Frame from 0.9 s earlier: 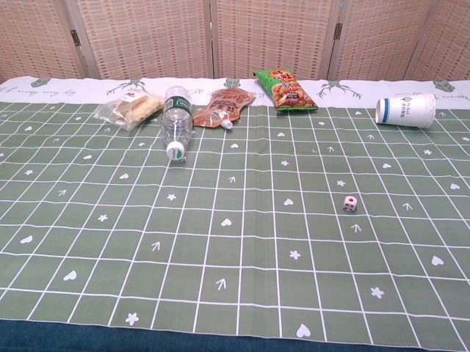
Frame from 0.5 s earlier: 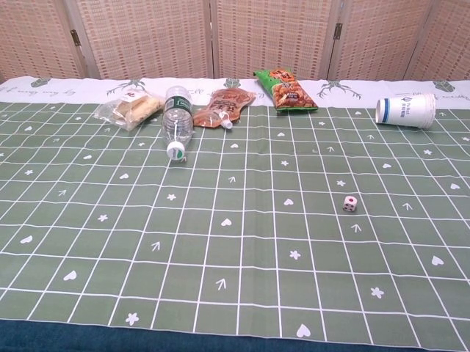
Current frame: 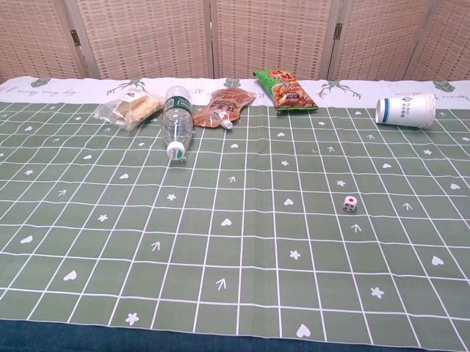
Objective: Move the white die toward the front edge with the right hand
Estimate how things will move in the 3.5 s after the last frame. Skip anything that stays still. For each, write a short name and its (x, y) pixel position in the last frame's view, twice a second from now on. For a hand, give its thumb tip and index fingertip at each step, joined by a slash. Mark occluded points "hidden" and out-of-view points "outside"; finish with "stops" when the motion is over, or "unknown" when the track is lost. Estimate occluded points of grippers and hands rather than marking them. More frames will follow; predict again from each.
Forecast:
white die: (350, 204) (350, 204) (350, 204) (345, 201) (347, 192) (363, 153) (334, 179) (314, 283)
right robot hand: outside (384, 194)/(362, 171) (361, 204)/(340, 183) (350, 205)/(334, 188) (349, 198)/(343, 186) (364, 158)/(359, 147) (383, 95)/(371, 20) (444, 74)/(459, 0)

